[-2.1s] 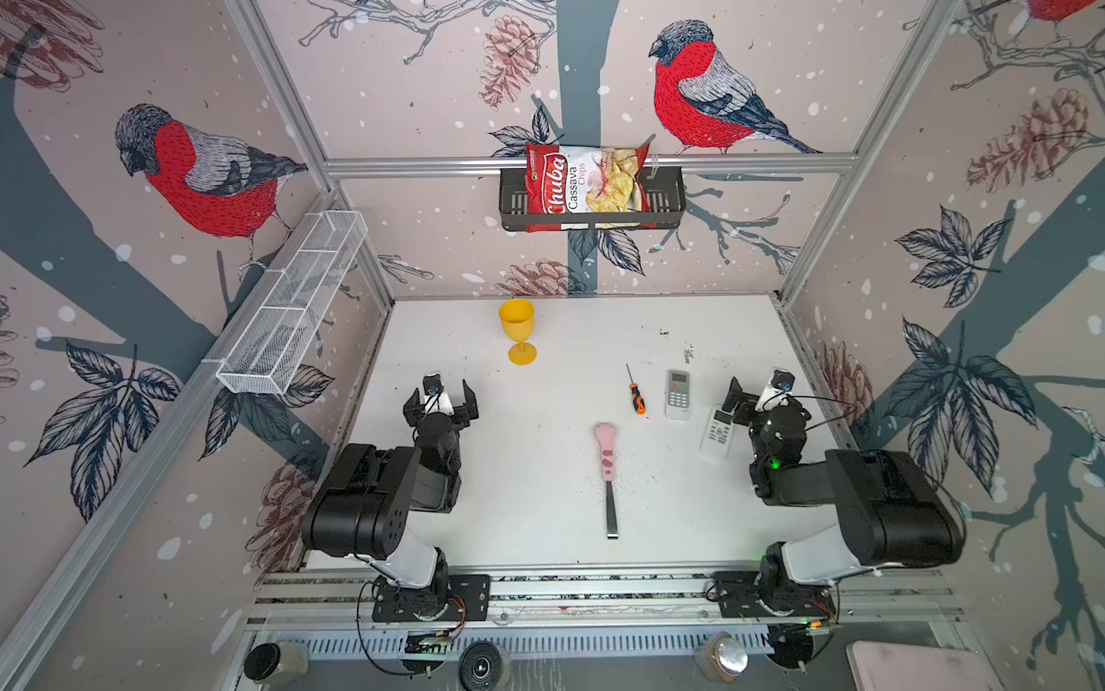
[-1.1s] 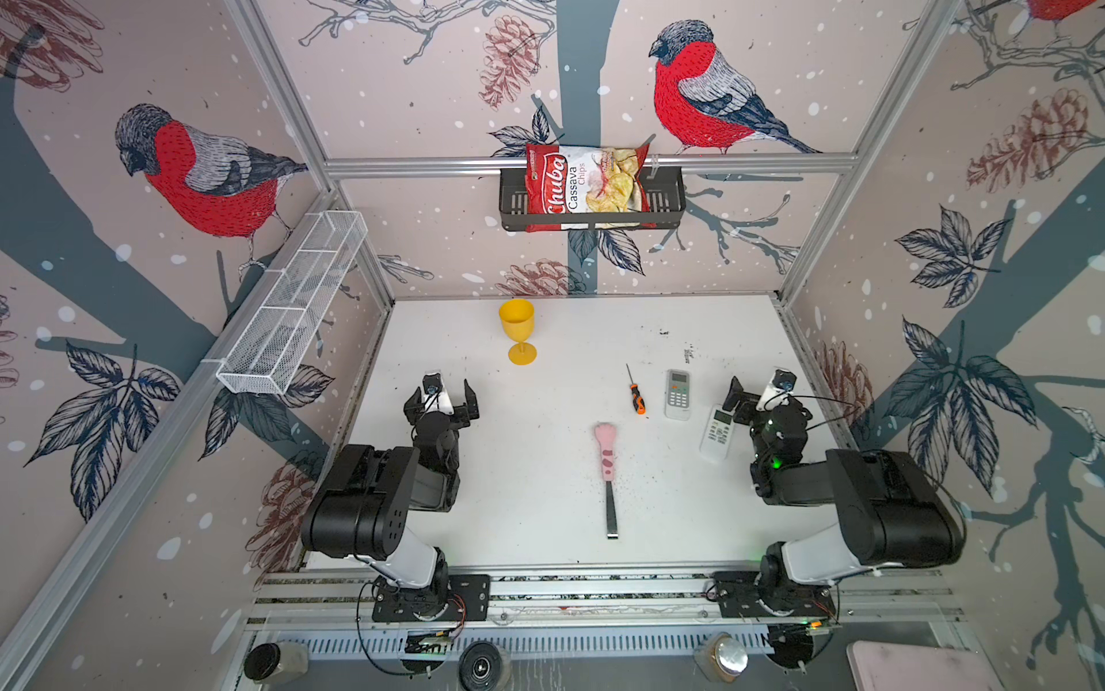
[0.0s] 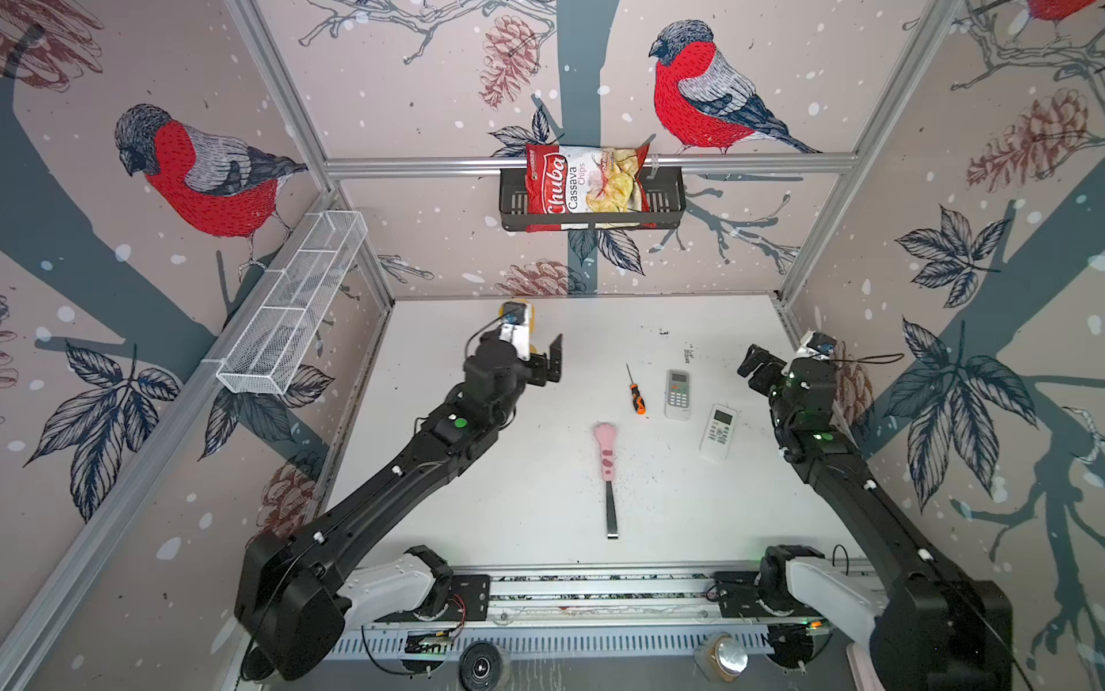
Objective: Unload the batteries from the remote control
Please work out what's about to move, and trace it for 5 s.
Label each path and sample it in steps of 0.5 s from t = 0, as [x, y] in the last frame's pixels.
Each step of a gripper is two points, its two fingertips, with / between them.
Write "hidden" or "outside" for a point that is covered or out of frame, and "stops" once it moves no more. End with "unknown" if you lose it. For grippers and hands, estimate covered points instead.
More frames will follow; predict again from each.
white remote control: [677, 394] [677, 394] hidden hidden hidden hidden hidden [610, 340] [583, 332] [566, 324] [567, 319]
robot's left gripper: [511, 327]/[559, 336] [626, 340]/[668, 353] [662, 354]/[700, 366] [661, 378]/[697, 390] [663, 383]/[694, 393] [665, 382]/[686, 389] [657, 370]/[679, 376] [607, 337]/[627, 338] [563, 325]/[573, 323] [568, 313]/[571, 313] [569, 306]/[572, 307]
robot's right gripper: [752, 347]/[793, 369] [765, 365]/[800, 394] [764, 371]/[795, 401] [759, 367]/[791, 397] [769, 362]/[801, 392] [771, 362]/[804, 392] [761, 359]/[793, 385] [708, 341]/[730, 350] [621, 337]/[632, 328] [586, 327]/[592, 318] [571, 332]/[572, 319]

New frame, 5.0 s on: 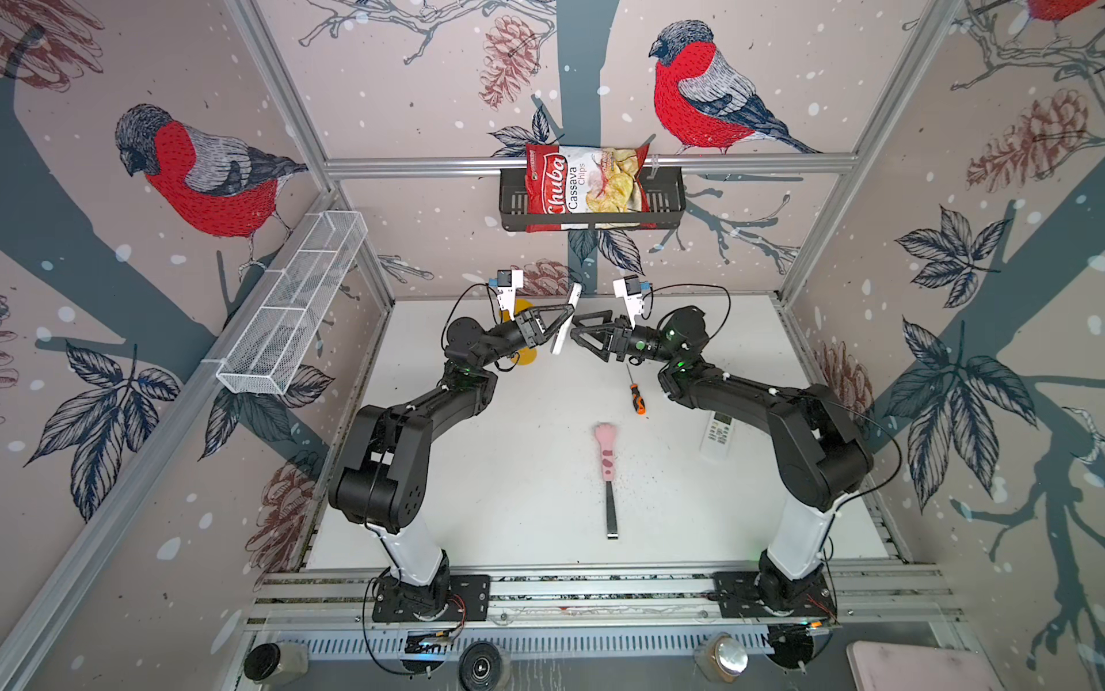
white remote control: [566, 320] [571, 318] [571, 315] [571, 312] [573, 315] [574, 318] [563, 340] [552, 387] [554, 409] [557, 407] [563, 403]
robot's left gripper: [569, 307]/[572, 307] [573, 306]/[575, 306] [573, 301]/[576, 301] [573, 300]/[576, 301] [573, 305]/[578, 305] [553, 303]/[564, 303] [507, 329]/[533, 327] [485, 368]/[515, 369] [474, 388]/[507, 389] [471, 391]/[506, 393] [481, 372]/[519, 373]
robot's right gripper: [572, 332]/[573, 320] [564, 330]/[564, 320] [564, 327]/[563, 322] [564, 326]/[563, 322] [567, 328]/[567, 323] [571, 329]/[572, 324] [562, 356]/[574, 347] [558, 408]/[569, 391] [561, 427]/[569, 408] [563, 426]/[574, 402] [586, 412]/[600, 390]

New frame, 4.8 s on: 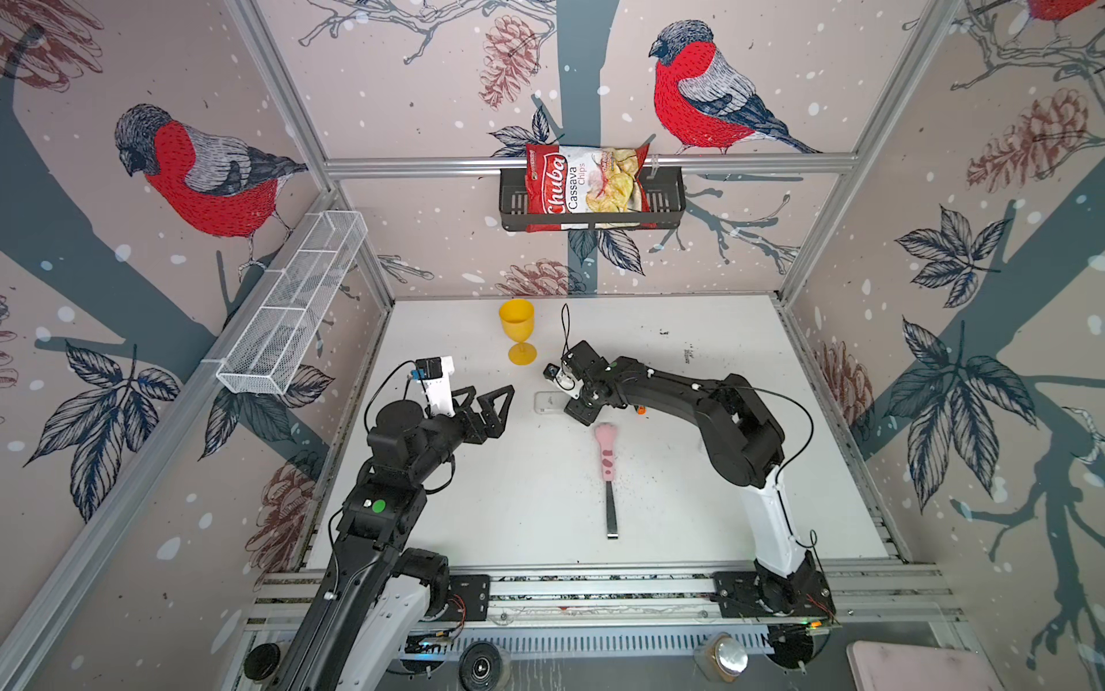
robot's left gripper: [476, 388]/[512, 388] [509, 352]/[548, 361] [543, 361]/[575, 383] [551, 382]/[573, 411] [549, 388]/[568, 414] [551, 391]/[568, 413] [550, 403]/[564, 422] [552, 403]/[562, 417] [554, 397]/[566, 414] stops
robot's right gripper: [576, 416]/[589, 393] [593, 398]/[612, 379] [639, 368]/[658, 366] [644, 361]/[660, 360] [646, 359]/[662, 359] [646, 360]/[662, 360] [645, 362]/[661, 362] [644, 363]/[661, 363] [640, 362]/[656, 363] [610, 373]/[626, 372] [586, 387]/[601, 383]

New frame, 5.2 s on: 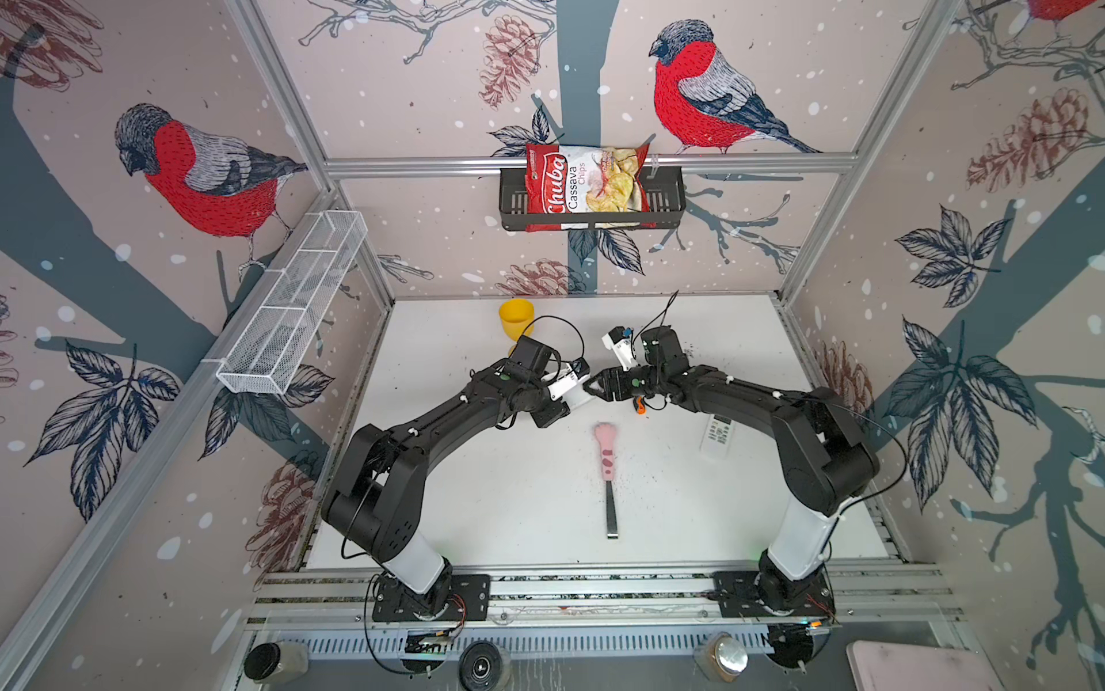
small white battery cover: [587, 387] [587, 387] [585, 389] [585, 387] [587, 387] [587, 393] [588, 414] stops
robot's left gripper: [556, 394]/[567, 413] [556, 393]/[567, 412] [553, 396]/[565, 415] [556, 393]/[567, 412] [555, 394]/[566, 413] [555, 394]/[567, 413] [553, 402]/[564, 420] [555, 390]/[566, 406] [566, 393]/[576, 411] [570, 392]/[582, 415] [564, 370]/[586, 403]
robot's right gripper: [584, 387]/[598, 383] [584, 386]/[592, 384] [587, 385]/[592, 383] [586, 384]/[600, 380] [587, 385]/[595, 382] [596, 383]/[603, 380] [615, 384]/[627, 383] [621, 384]/[634, 384] [629, 382]/[643, 382] [633, 382]/[650, 383] [629, 394]/[647, 394]

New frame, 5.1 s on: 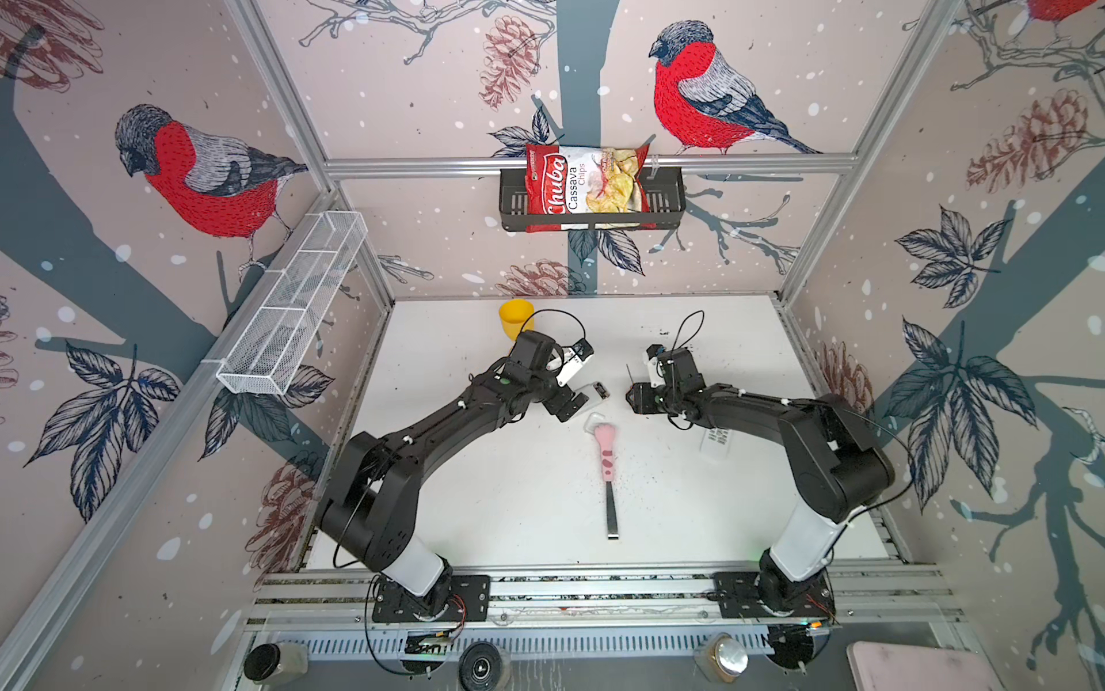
orange and black screwdriver: [635, 392] [632, 390] [623, 392] [614, 395] [606, 401] [602, 402] [599, 403] [604, 389] [609, 373] [614, 363] [618, 360]
robot's left gripper: [561, 366]/[586, 399] [538, 372]/[575, 389] [530, 378]/[567, 382] [558, 381]/[576, 381] [582, 382]/[596, 380] [590, 377]/[596, 375] [597, 376]/[597, 375] [587, 357]/[588, 356] [592, 338]/[592, 338] stops
robot's right gripper: [627, 396]/[645, 396] [627, 401]/[639, 399] [627, 409]/[636, 407] [617, 410]/[625, 407] [604, 412]/[611, 407] [600, 415]/[607, 410] [602, 417]/[610, 410] [625, 397]/[641, 384] [609, 369]/[613, 359] [602, 358]/[604, 353] [606, 357]/[606, 356]

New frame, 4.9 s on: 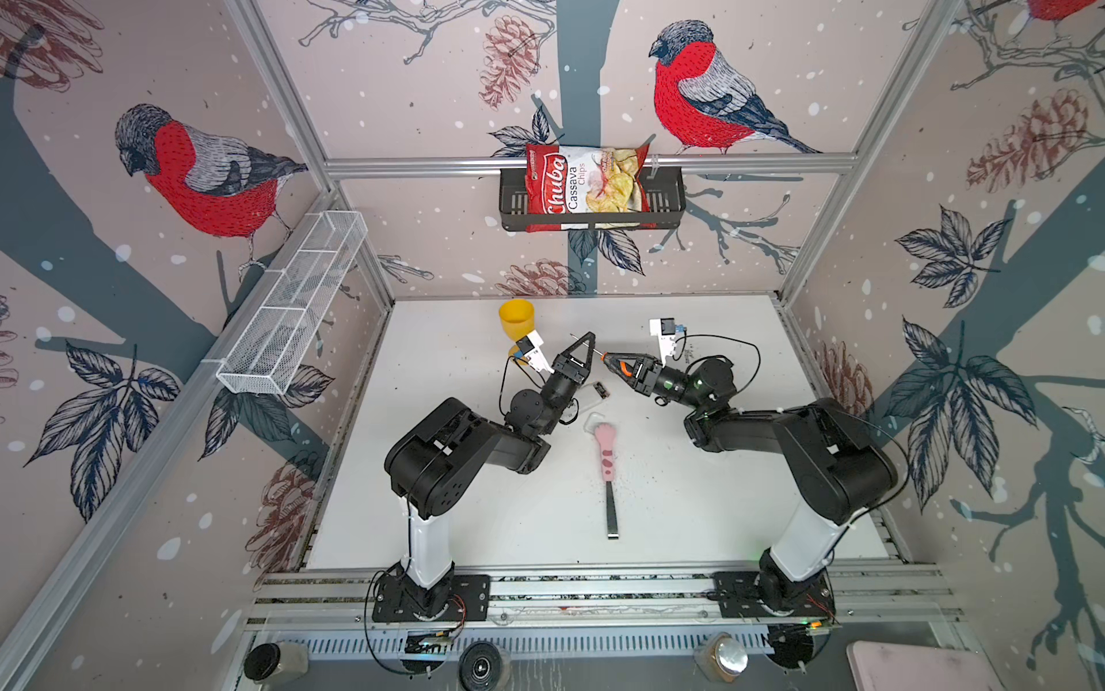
orange and black screwdriver: [616, 363] [627, 351] [654, 370] [654, 382] [648, 380] [648, 382] [649, 384] [649, 384] [647, 385] [639, 389] [632, 397]
robot's left gripper: [594, 337]/[594, 336] [598, 349]/[606, 344] [560, 397]/[591, 393] [543, 428]/[581, 426] [536, 423]/[573, 418] [538, 413]/[575, 407] [537, 424]/[575, 426] [536, 418]/[574, 421] [527, 407]/[564, 408] [524, 407]/[562, 406] [534, 397]/[565, 397]
robot's right gripper: [604, 357]/[604, 356] [622, 349]/[623, 348] [649, 369]/[653, 369] [648, 380]/[653, 381] [643, 380]/[648, 381] [644, 382]/[648, 382] [644, 382]/[649, 383] [645, 382]/[649, 382] [644, 384]/[649, 384] [632, 389]/[638, 389] [626, 399]/[633, 397]

